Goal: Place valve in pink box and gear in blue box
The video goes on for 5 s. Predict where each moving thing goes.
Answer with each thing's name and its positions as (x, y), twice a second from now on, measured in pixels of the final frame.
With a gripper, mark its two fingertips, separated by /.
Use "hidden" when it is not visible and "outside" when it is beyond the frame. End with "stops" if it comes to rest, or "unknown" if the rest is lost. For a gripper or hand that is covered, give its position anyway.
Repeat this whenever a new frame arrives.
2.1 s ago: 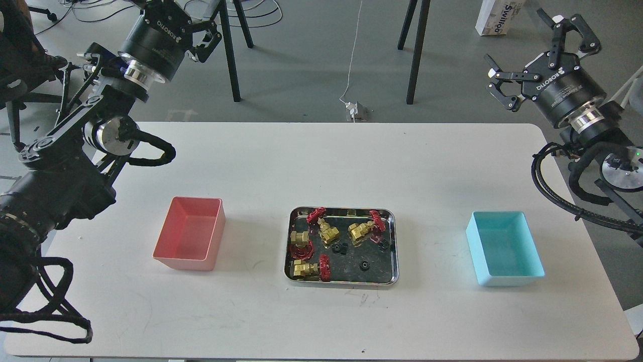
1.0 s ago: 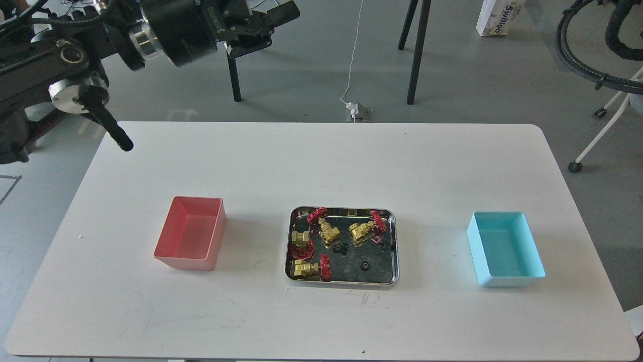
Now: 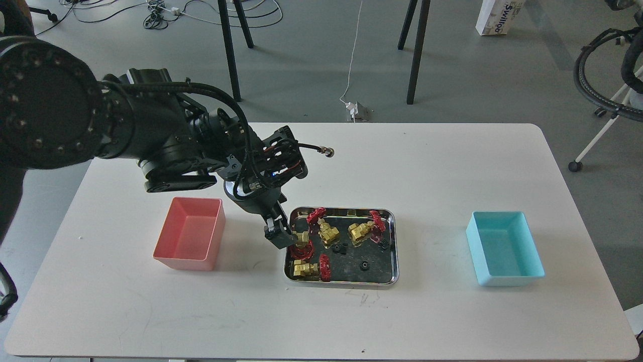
brass valve with red handwheel: (300, 243) (300, 243) (301, 243) (303, 243) (303, 242) (303, 242) (304, 241) (308, 235) (290, 210) (221, 203) (174, 209)
robot's left gripper: (284, 240)/(273, 205) (282, 247)/(270, 215) (288, 251)/(276, 221) (300, 259)/(288, 231) (300, 253)/(290, 230) (299, 247)/(292, 231) (298, 242)/(296, 237) (311, 241)/(309, 236) (289, 202)/(287, 198) (209, 144)/(206, 140) (169, 212)/(165, 209)

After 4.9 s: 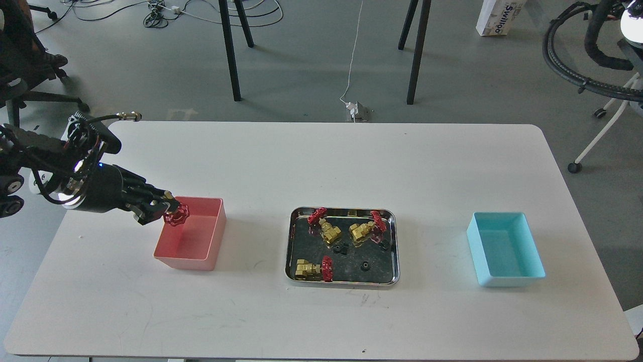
brass valve with red handwheel: (173, 208) (181, 215) (183, 224) (188, 232) (191, 237) stops
robot's left gripper: (168, 210)/(165, 206) (176, 218)/(173, 215) (179, 228)/(175, 224) (184, 237)/(180, 233) (189, 242)/(179, 231) (204, 218)/(186, 202) (216, 28)/(207, 54) outside outside/(274, 17) outside/(272, 31) outside/(276, 33)
robot's right gripper: outside outside outside outside outside outside outside/(461, 8) (361, 136)/(394, 146) (345, 241)/(363, 221) (359, 266)/(374, 244) (366, 265)/(380, 246)

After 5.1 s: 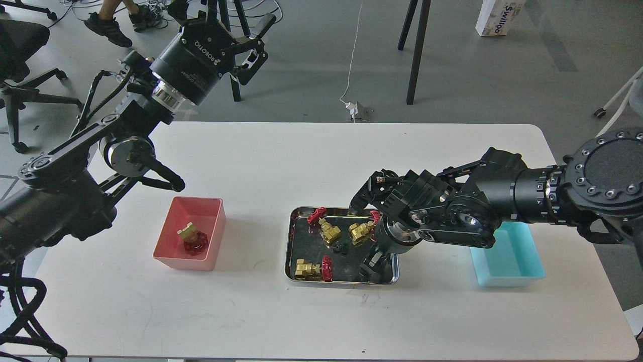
small black gear: hidden hidden hidden hidden hidden hidden hidden hidden (375, 252) (461, 242) (511, 240)
robot's left gripper: outside/(276, 33) outside/(276, 38) outside/(274, 41) (242, 1)/(273, 45) (243, 4)/(274, 47) (244, 5)/(275, 49) (244, 6)/(275, 49) (245, 7)/(275, 50) (248, 7)/(279, 51) (266, 12)/(296, 56) (273, 15)/(302, 59)
robot's right gripper: (366, 265)/(380, 246) (362, 264)/(377, 246) (361, 272)/(376, 255) (360, 268)/(374, 252) (359, 269)/(373, 254) (362, 269)/(372, 258) (364, 267)/(369, 262) (361, 266)/(365, 261) (356, 226)/(360, 221) (499, 206)/(504, 203) (506, 243)/(524, 238)

